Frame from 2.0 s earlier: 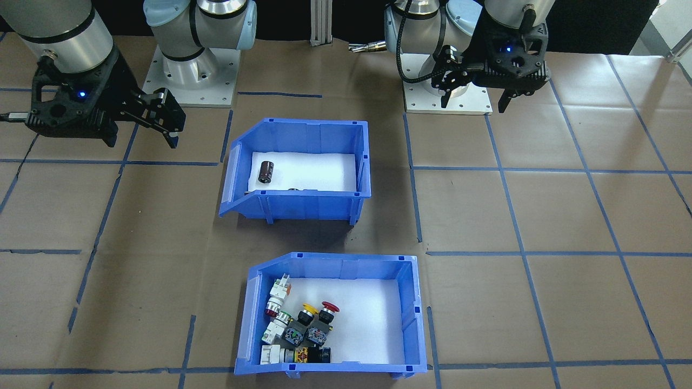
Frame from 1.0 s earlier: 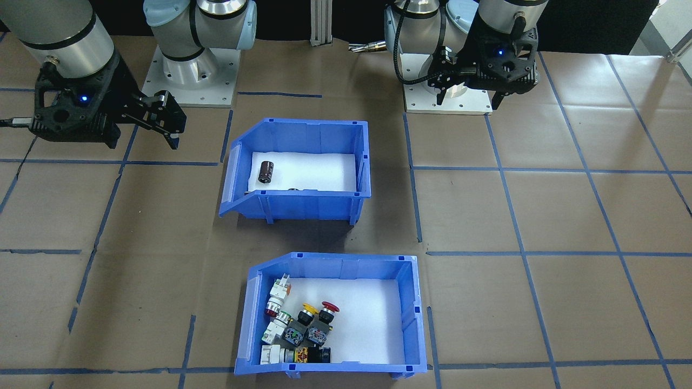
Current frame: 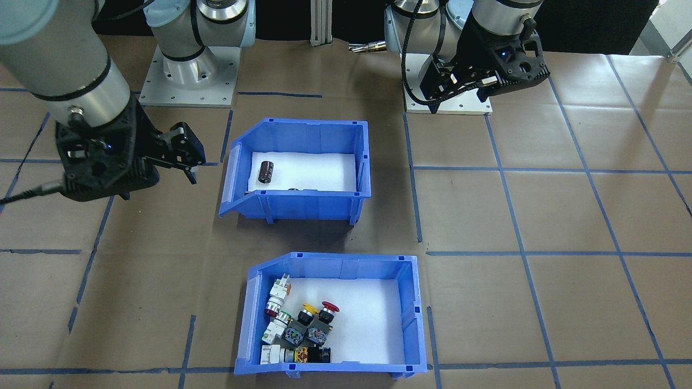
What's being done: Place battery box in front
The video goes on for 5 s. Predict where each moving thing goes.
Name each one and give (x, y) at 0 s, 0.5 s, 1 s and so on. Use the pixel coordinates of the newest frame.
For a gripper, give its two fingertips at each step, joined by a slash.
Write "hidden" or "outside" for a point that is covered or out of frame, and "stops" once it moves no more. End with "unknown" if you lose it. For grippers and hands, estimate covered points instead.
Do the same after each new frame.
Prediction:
blue bin with black batteries: (299, 172) (299, 172) (299, 172) (299, 172) (299, 172) (299, 172) (299, 172) (303, 176) (323, 194) (342, 213) (353, 236)
blue bin with push buttons: (332, 314) (332, 314) (332, 314) (332, 314) (332, 314) (332, 314) (332, 316) (316, 318) (229, 313) (143, 308) (76, 298)
left gripper: (194, 183)/(126, 199) (239, 223)/(196, 228) (285, 263)/(265, 258) (331, 303)/(333, 287) (340, 299)/(341, 285) (349, 296)/(350, 283) (355, 292)/(355, 280) (332, 284)/(333, 277) (229, 275)/(231, 267) (126, 265)/(130, 257) (45, 251)/(50, 244)
right gripper: (432, 112)/(482, 102) (407, 119)/(442, 107) (381, 125)/(402, 112) (356, 132)/(362, 117) (347, 133)/(351, 119) (339, 133)/(341, 122) (331, 136)/(331, 126) (329, 145)/(329, 138) (341, 161)/(341, 155) (353, 177)/(354, 171) (359, 199)/(360, 192)

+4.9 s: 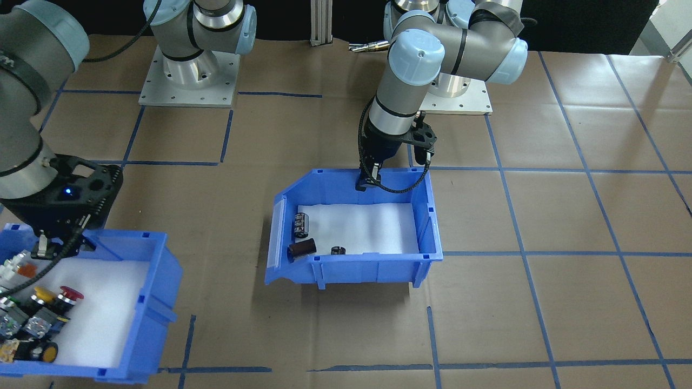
blue bin with black batteries: (357, 228) (339, 267) (322, 305) (309, 333) stops
blue bin with push buttons: (76, 304) (75, 276) (74, 248) (78, 223) (103, 206) (160, 186) (215, 170) (258, 166) (269, 168) (280, 170) (286, 175)
left gripper: (44, 257)/(50, 250) (48, 229)/(53, 222) (51, 202)/(56, 195) (60, 177)/(64, 171) (89, 161)/(92, 156) (159, 144)/(161, 138) (223, 131)/(224, 126) (266, 129)/(266, 124) (278, 132)/(278, 126) (290, 134)/(290, 129) (295, 141)/(295, 134)
right gripper: (362, 190)/(363, 184) (346, 230)/(348, 222) (330, 269)/(332, 261) (329, 293)/(335, 281) (366, 269)/(385, 249) (409, 211)/(446, 193) (439, 166)/(492, 154) (438, 153)/(498, 155) (437, 149)/(496, 151) (437, 146)/(494, 148) (444, 145)/(500, 146)

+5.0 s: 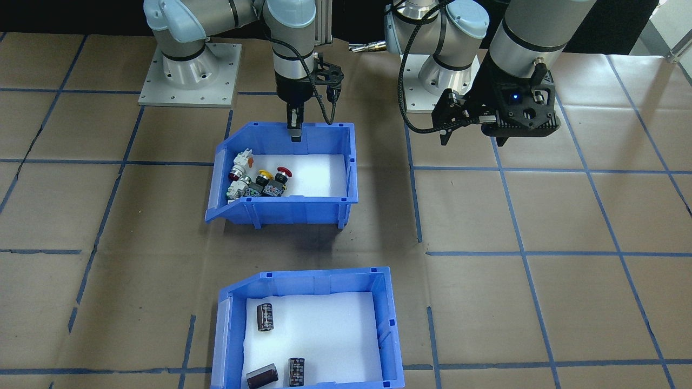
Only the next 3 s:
left gripper: (295, 142)/(295, 134) (251, 140)/(267, 121) (209, 141)/(234, 113) (183, 152)/(149, 147) (171, 158)/(108, 162) (177, 157)/(118, 154) (181, 156)/(124, 149)

